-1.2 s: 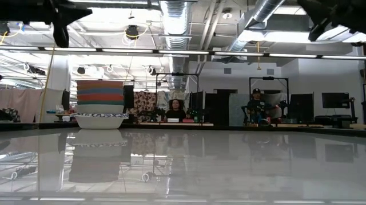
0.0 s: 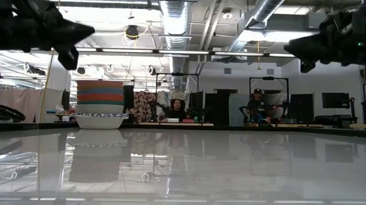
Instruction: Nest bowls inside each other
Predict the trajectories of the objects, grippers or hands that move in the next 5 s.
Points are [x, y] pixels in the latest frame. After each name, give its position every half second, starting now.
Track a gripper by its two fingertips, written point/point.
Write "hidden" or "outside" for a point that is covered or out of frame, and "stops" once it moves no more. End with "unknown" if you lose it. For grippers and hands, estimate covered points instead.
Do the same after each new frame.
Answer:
robot's left gripper: [93, 27]/[93, 27] [94, 54]/[94, 54] [87, 52]/[87, 52] [94, 52]/[93, 52] [93, 51]/[93, 51] [93, 51]/[93, 51] [93, 51]/[93, 50] [93, 48]/[93, 47] [93, 47]/[93, 47] [92, 55]/[92, 55] [92, 54]/[92, 54]
robot's right gripper: [288, 42]/[283, 48] [287, 54]/[282, 59] [303, 43]/[293, 51] [285, 57]/[281, 63] [298, 50]/[290, 57] [319, 30]/[307, 39] [318, 36]/[305, 44] [355, 17]/[333, 28] [315, 40]/[303, 47] [311, 42]/[300, 49] [312, 42]/[300, 49]

